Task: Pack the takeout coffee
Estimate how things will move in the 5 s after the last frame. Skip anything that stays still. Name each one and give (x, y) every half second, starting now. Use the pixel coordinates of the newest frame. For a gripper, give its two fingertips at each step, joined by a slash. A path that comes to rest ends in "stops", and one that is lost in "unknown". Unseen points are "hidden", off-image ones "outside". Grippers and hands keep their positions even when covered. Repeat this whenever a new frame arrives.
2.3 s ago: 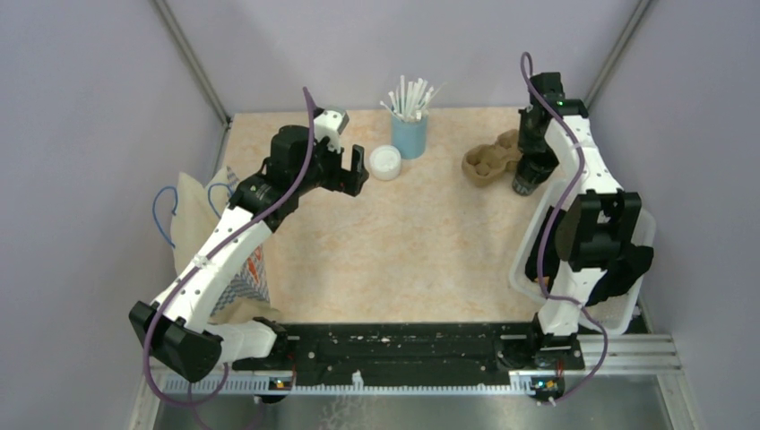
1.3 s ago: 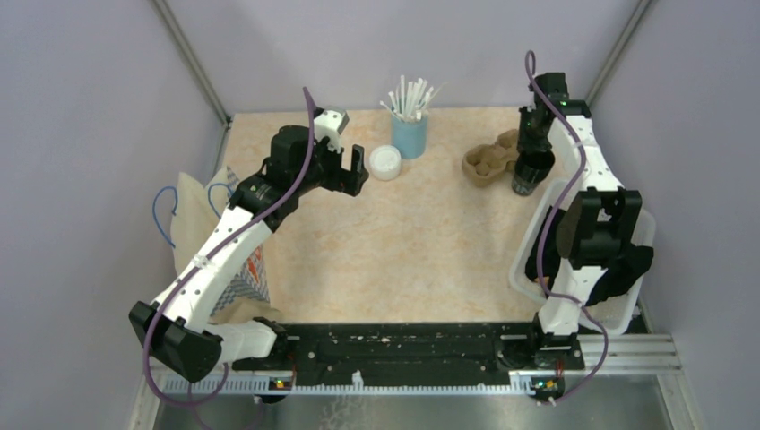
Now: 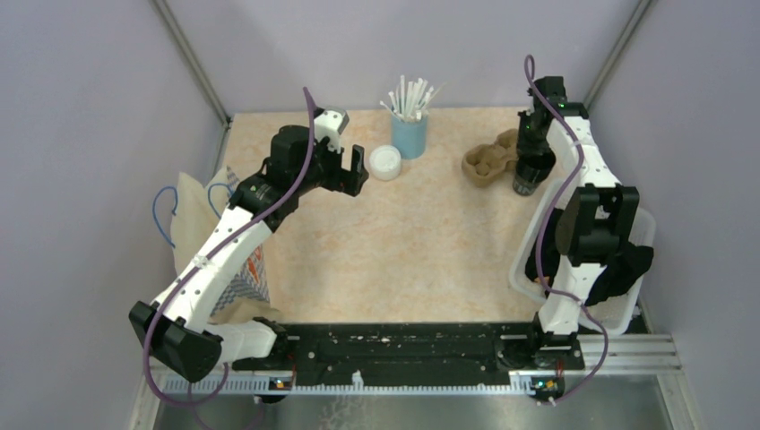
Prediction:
robot's left gripper: (334, 161)/(367, 174) (334, 161)/(368, 174) (334, 161)/(368, 174) (334, 161)/(368, 174) (335, 161)/(368, 174) (342, 165)/(374, 178) (349, 170)/(380, 182) stops

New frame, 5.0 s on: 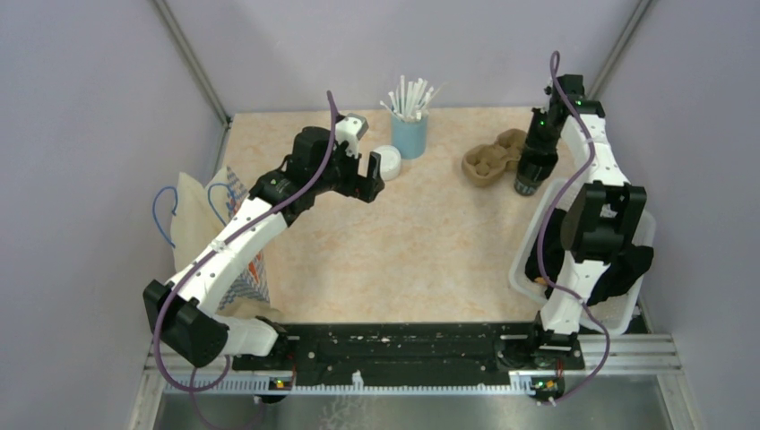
dark coffee cup: (536, 169) (536, 168) (536, 168) (534, 161) (532, 152) (515, 154) (436, 204) (434, 233) stops
robot's left gripper: (352, 171)/(383, 184) (352, 171)/(383, 185) (353, 172)/(384, 185) (353, 172)/(384, 185) (352, 171)/(384, 184) (349, 168)/(381, 182) (324, 158)/(361, 168) (312, 158)/(351, 163) (335, 153)/(371, 152) (364, 157)/(388, 154) (360, 154)/(368, 152)
robot's right gripper: (522, 153)/(524, 154) (523, 152)/(523, 153) (524, 152)/(525, 152) (523, 154)/(523, 154) (523, 151)/(523, 151) (517, 126)/(517, 126) (420, 206)/(420, 206) (418, 237)/(418, 237) (414, 195)/(431, 189) (449, 186)/(464, 186) (453, 192)/(468, 191)

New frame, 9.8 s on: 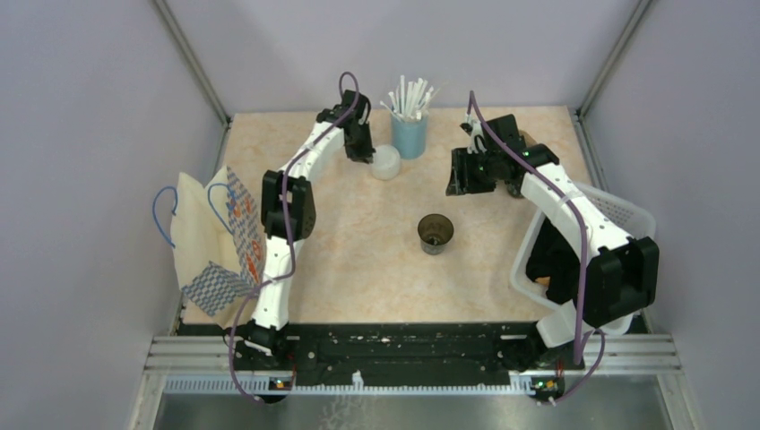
robot's left gripper: (367, 162)/(371, 161) (367, 162)/(372, 161) (364, 162)/(370, 161) (363, 158)/(369, 158) (365, 158)/(367, 158) (366, 158)/(366, 158) (365, 156)/(365, 156) (365, 156)/(367, 155) (387, 145)/(398, 145) (391, 155)/(402, 155) (393, 158)/(401, 158)

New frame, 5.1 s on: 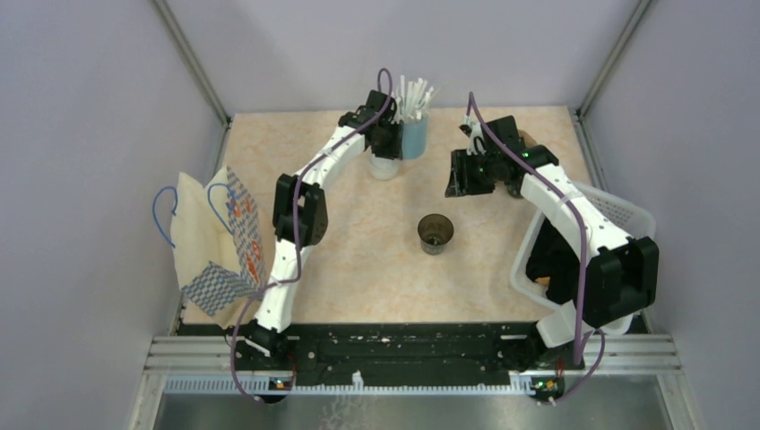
robot's left gripper: (394, 158)/(401, 158) (394, 159)/(401, 160) (394, 161)/(400, 161) (395, 160)/(398, 161) (397, 160)/(397, 160) (396, 155)/(396, 155) (387, 142)/(387, 142) (389, 152)/(398, 152) (391, 158)/(397, 159) stops

